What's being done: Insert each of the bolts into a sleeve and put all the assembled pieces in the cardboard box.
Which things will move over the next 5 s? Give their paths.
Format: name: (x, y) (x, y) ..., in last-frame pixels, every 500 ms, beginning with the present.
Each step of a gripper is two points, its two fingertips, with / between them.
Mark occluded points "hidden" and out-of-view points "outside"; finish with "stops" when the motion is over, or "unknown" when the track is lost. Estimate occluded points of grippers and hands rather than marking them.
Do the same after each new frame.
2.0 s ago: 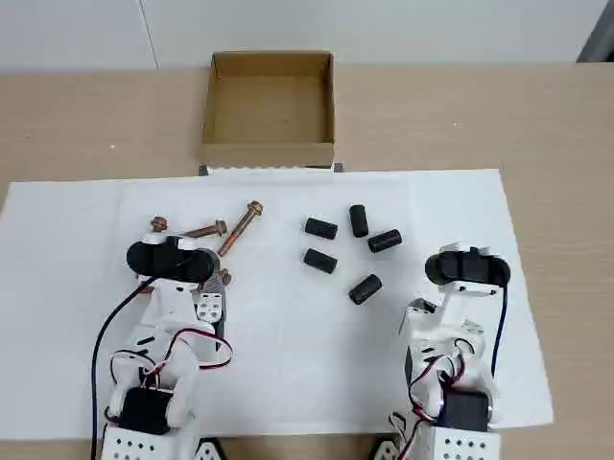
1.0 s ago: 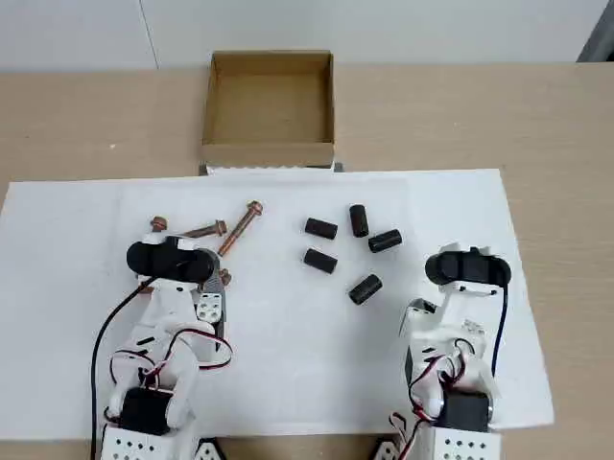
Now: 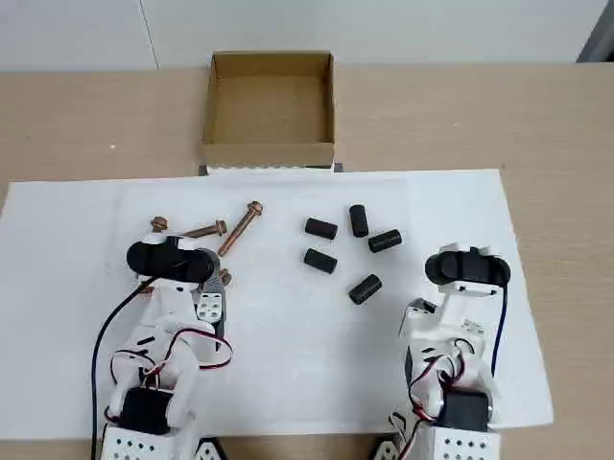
left gripper: (204, 254)/(213, 255) (194, 264)/(203, 265) (184, 274)/(194, 276) (165, 239)/(176, 241) (164, 225)/(174, 227) (145, 233)/(154, 233) (145, 245)/(153, 245) (151, 251)/(160, 251) stops
right gripper: (429, 300)/(437, 300) (429, 300)/(437, 300) (429, 300)/(437, 300) (429, 300)/(437, 300) (429, 297)/(437, 297) (427, 288)/(436, 288) (410, 277)/(421, 276) (376, 271)/(394, 266) (360, 274)/(390, 266) (350, 285)/(382, 273) (351, 291)/(376, 280)

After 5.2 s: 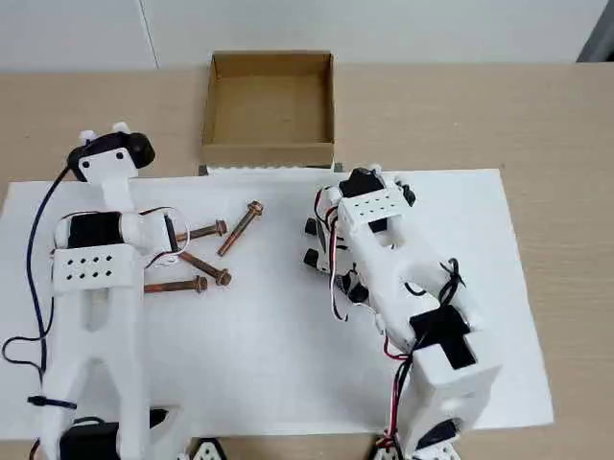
black sleeve: (364, 288) (358, 278) hidden (429, 285) (428, 283) (428, 280) (413, 284) (411, 284) hidden hidden hidden
copper bolt: (241, 228) (241, 228) (241, 228) (241, 228) (241, 228) (241, 228) (241, 228) (241, 228) hidden (226, 208) (229, 225)
left gripper: (151, 247)/(159, 246) (151, 247)/(159, 246) (153, 250)/(162, 250) (185, 246)/(196, 249) (217, 228)/(234, 234) (237, 206)/(261, 213) (234, 216)/(258, 228) (238, 206)/(253, 217) (231, 184)/(246, 191) (221, 193)/(237, 198) (221, 212)/(239, 215)
right gripper: (352, 292)/(374, 283) (347, 283)/(370, 273) (363, 270)/(386, 261) (400, 278)/(423, 269) (416, 286)/(439, 276) (415, 284)/(438, 274) (401, 287)/(424, 278) (408, 291)/(431, 281) (421, 301)/(445, 291) (418, 297)/(440, 286) (408, 287)/(428, 277)

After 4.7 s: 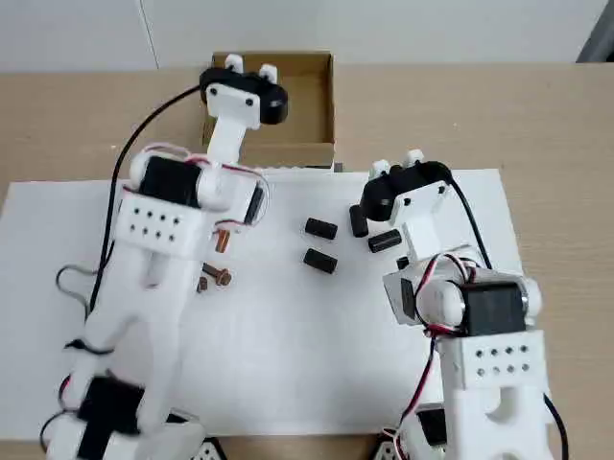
black sleeve: hidden hidden hidden hidden (299, 293) (300, 291) (298, 298) (305, 296) (319, 288) hidden hidden
copper bolt: (227, 218) (229, 230) (226, 230) (237, 235) (257, 245) (272, 261) (284, 283) (299, 288) (315, 282) hidden (353, 246)
left gripper: (221, 204)/(237, 208) (221, 217)/(241, 219) (211, 217)/(231, 213) (220, 223)/(239, 216) (239, 233)/(258, 225) (251, 245)/(271, 239) (264, 268)/(282, 267) (262, 268)/(277, 271) (250, 254)/(261, 257) (204, 242)/(214, 244) (183, 253)/(193, 254)
right gripper: (413, 286)/(435, 275) (404, 288)/(424, 279) (357, 297)/(375, 286) (316, 300)/(334, 286) (288, 298)/(307, 283) (287, 295)/(307, 280) (285, 296)/(304, 281) (293, 294)/(312, 279) (307, 291)/(326, 276) (335, 285)/(354, 273) (344, 265)/(365, 255)

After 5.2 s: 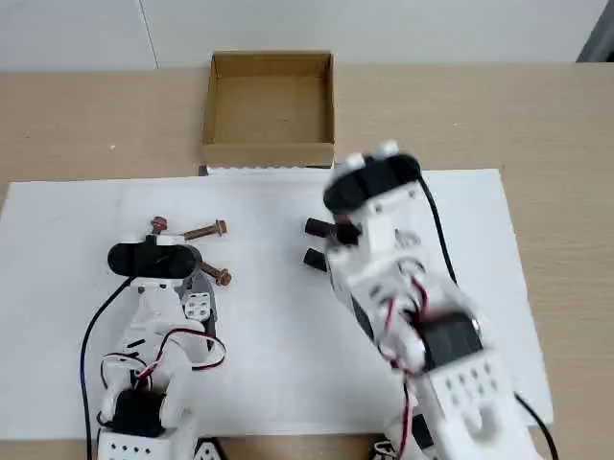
black sleeve: hidden (328, 136) (318, 121) (307, 105) hidden hidden (306, 123) stops
copper bolt: (353, 246) (331, 150) (317, 117) (306, 105) (305, 116) stops
right gripper: (341, 254)/(362, 244) (322, 158)/(342, 152) (308, 124)/(328, 118) (298, 109)/(318, 103) (296, 111)/(323, 103) (304, 124)/(331, 117) (324, 171)/(351, 163) (339, 212)/(370, 206) (343, 226)/(370, 219) (344, 225)/(366, 219) (352, 216)/(373, 211)

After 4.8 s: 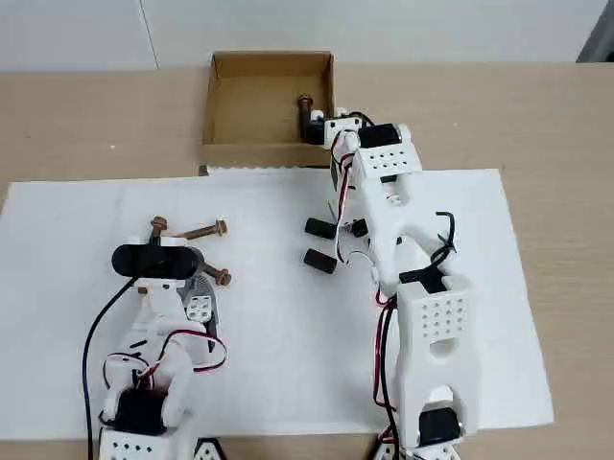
black sleeve: (359, 220) (367, 201) hidden hidden hidden hidden hidden hidden hidden hidden hidden
copper bolt: (151, 247) (151, 247) (151, 247) (151, 247) (151, 247) (151, 247) (151, 247) (151, 247) (149, 248) hidden (151, 203)
left gripper: (191, 271)/(201, 272) (193, 271)/(202, 272) (176, 260)/(186, 261) (152, 243)/(162, 243) (143, 239)/(154, 241) (142, 224)/(162, 233) (136, 218)/(159, 229) (133, 228)/(156, 239) (138, 238)/(158, 250) (141, 237)/(157, 248) (147, 210)/(162, 221)
right gripper: (349, 223)/(369, 218) (357, 204)/(377, 200) (385, 219)/(406, 213) (422, 268)/(443, 261) (442, 308)/(463, 301) (446, 316)/(467, 309) (445, 316)/(466, 310) (445, 316)/(466, 310) (445, 316)/(466, 310) (445, 317)/(466, 310) (436, 322)/(457, 313)

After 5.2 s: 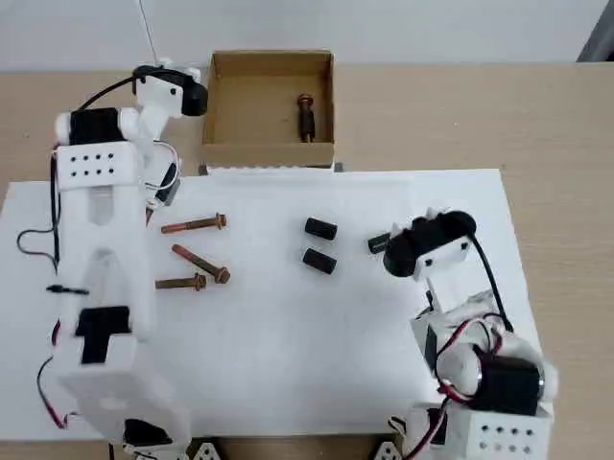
black sleeve: hidden hidden hidden hidden (281, 306) (283, 301) (286, 293) (287, 291) (286, 294) (286, 296) hidden
copper bolt: (151, 203) (163, 211) (175, 218) (187, 225) (218, 240) (243, 253) (252, 257) (255, 259) (262, 268) (276, 291) (287, 298)
left gripper: (151, 194)/(165, 204) (159, 200)/(174, 206) (167, 206)/(184, 207) (175, 213)/(193, 209) (202, 230)/(221, 223) (227, 243)/(246, 235) (235, 247)/(254, 239) (237, 249)/(257, 242) (245, 257)/(264, 251) (255, 276)/(279, 274) (244, 264)/(287, 271)
right gripper: (430, 326)/(451, 315) (400, 309)/(420, 297) (370, 291)/(390, 279) (340, 274)/(359, 262) (290, 301)/(309, 287) (270, 304)/(290, 289) (273, 296)/(293, 281) stops

